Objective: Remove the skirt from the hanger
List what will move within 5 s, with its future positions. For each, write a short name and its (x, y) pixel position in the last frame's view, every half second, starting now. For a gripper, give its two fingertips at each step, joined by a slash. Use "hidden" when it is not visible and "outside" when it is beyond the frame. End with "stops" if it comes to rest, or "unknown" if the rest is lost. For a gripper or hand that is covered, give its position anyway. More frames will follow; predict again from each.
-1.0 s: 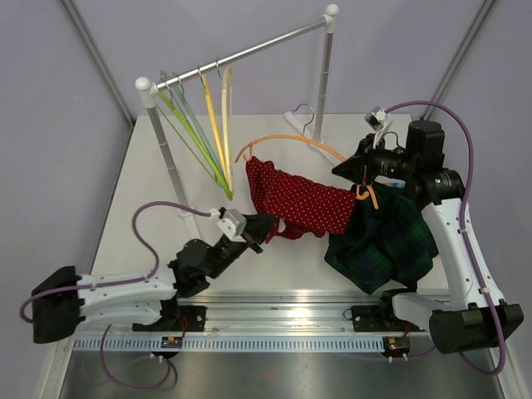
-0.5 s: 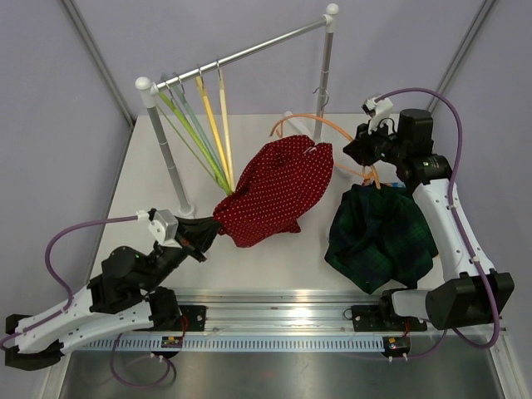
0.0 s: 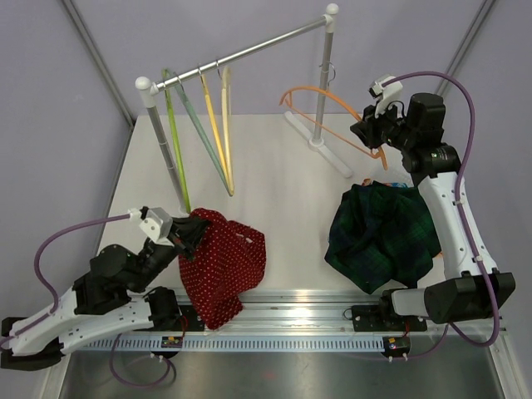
red polka-dot skirt: (221, 264) (234, 267) (278, 249) (286, 250) (286, 250) (286, 250) (299, 231) (322, 195) (388, 174) (384, 198) (374, 220)
orange hanger: (333, 119) (310, 101) (284, 93) (275, 96) (267, 100) (262, 99) (261, 97) (265, 95) (266, 95) (265, 90) (261, 94)
robot's left gripper: (212, 215)/(213, 216) (250, 218)/(250, 218) (259, 201)/(276, 220) (235, 216)/(258, 239) (214, 227)/(238, 247) (212, 229)/(237, 248) (206, 229)/(230, 247) (204, 230)/(228, 247) (199, 230)/(224, 246) stops
robot's right gripper: (352, 127)/(355, 126) (329, 106)/(331, 103) (301, 100)/(304, 97) (292, 114)/(307, 98) (323, 213)/(329, 178) (288, 238)/(298, 216) (295, 225)/(295, 225) (323, 146)/(323, 146) (456, 91)/(456, 91) (460, 130)/(460, 130) (428, 189)/(428, 189)

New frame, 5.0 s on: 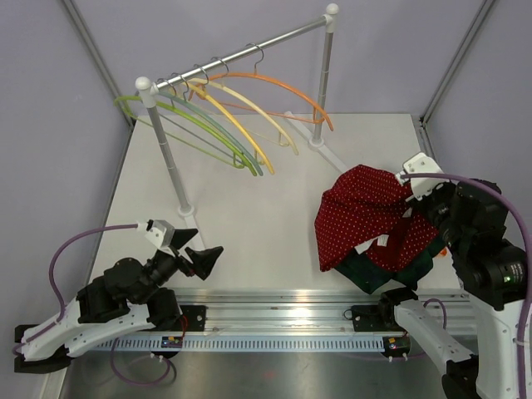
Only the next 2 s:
robot's left gripper: (197, 230)/(222, 246) (198, 230)/(222, 247) (190, 228)/(214, 242) (144, 216)/(178, 214) (118, 205)/(154, 205)
robot's right gripper: (429, 186)/(429, 186) (381, 249)/(384, 245) (380, 214)/(410, 191) (386, 161)/(424, 156) (402, 147)/(441, 151)

